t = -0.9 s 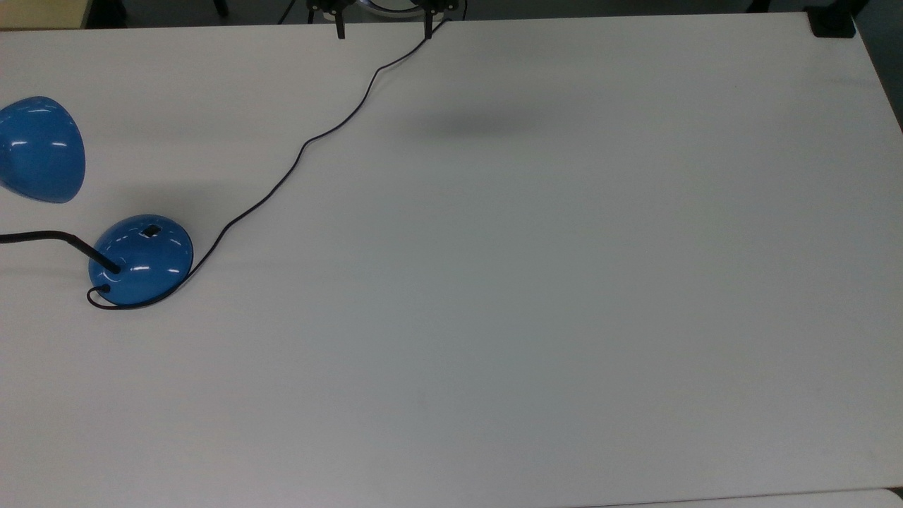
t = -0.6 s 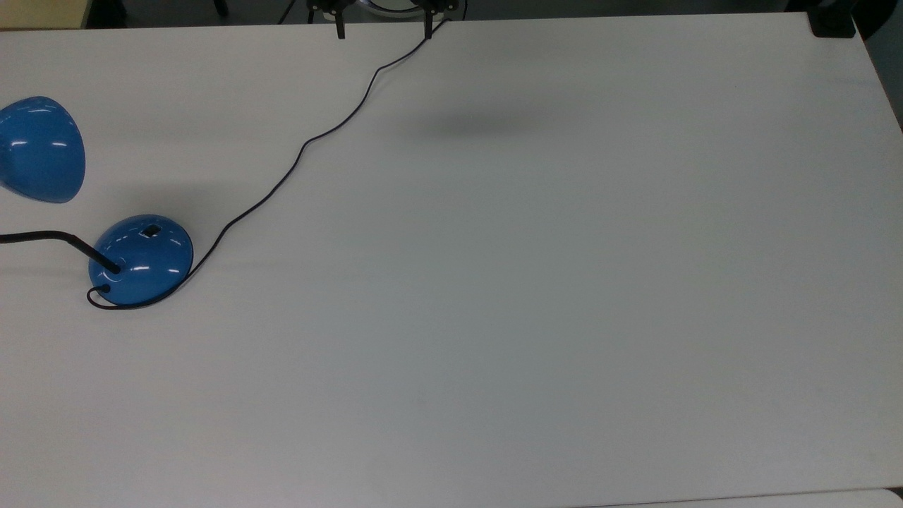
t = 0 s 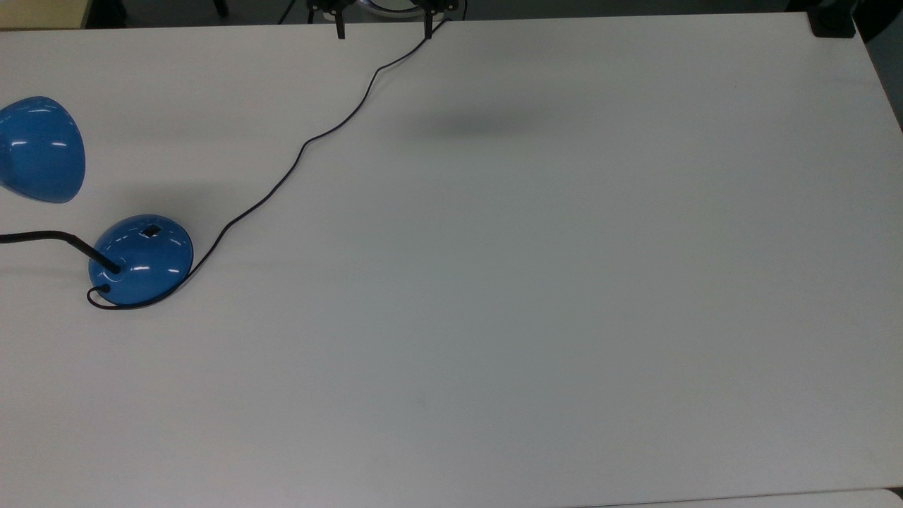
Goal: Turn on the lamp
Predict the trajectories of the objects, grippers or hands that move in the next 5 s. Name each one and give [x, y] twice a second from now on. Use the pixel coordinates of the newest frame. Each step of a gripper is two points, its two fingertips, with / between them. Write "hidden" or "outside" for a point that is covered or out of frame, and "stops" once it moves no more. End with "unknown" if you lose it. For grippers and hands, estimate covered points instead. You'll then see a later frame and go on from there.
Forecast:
gripper: [346, 33]/[425, 33] [347, 33]/[424, 33] [378, 41]/[394, 41] [385, 42]/[386, 42] [371, 47]/[372, 47] [284, 50]/[285, 51] [220, 91]/[220, 91] [223, 142]/[223, 142] [215, 182]/[216, 182] [189, 209]/[189, 210] [162, 220]/[163, 220]

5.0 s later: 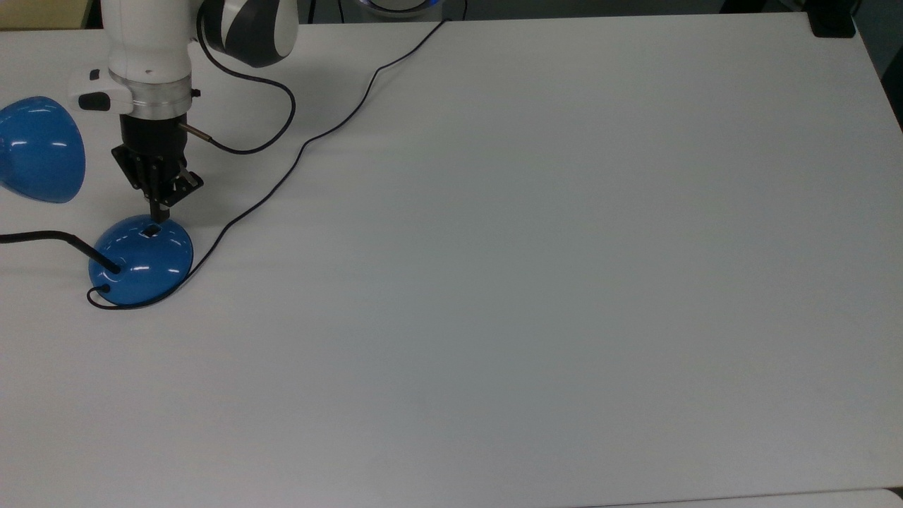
gripper: [161, 220]/[161, 220] [146, 228]/[147, 228] [145, 234]/[146, 234] [145, 234]/[146, 235] [142, 237]/[142, 238] [142, 232]/[142, 233] [222, 216]/[223, 216] [309, 171]/[310, 171] [371, 85]/[371, 85] [380, 42]/[391, 42] [345, 29]/[406, 32]

